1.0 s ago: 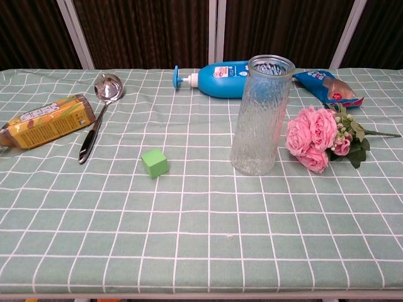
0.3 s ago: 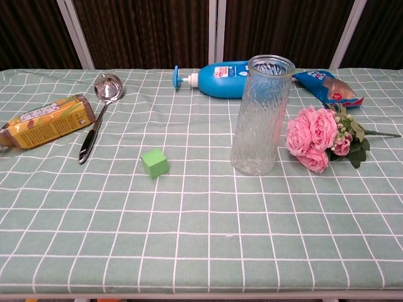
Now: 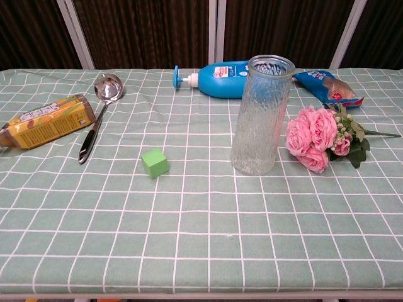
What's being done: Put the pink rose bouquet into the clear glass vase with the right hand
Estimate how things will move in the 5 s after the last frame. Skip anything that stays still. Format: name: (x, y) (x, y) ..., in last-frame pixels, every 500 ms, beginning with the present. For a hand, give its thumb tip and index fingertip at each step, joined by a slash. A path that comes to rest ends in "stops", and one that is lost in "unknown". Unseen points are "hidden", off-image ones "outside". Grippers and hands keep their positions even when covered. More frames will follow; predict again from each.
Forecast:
pink rose bouquet: (331, 138) (331, 138) (331, 138) (331, 138) (333, 133) (349, 96) (364, 21) (339, 6) (290, 7) (277, 9) (272, 33)
right five-fingered robot hand: outside (375, 152)/(340, 92) (331, 157)/(300, 105) (328, 157)/(294, 108) (328, 148)/(305, 108) (340, 106)/(321, 69) (355, 38)/(337, 0) outside outside outside (256, 3)/(264, 0)

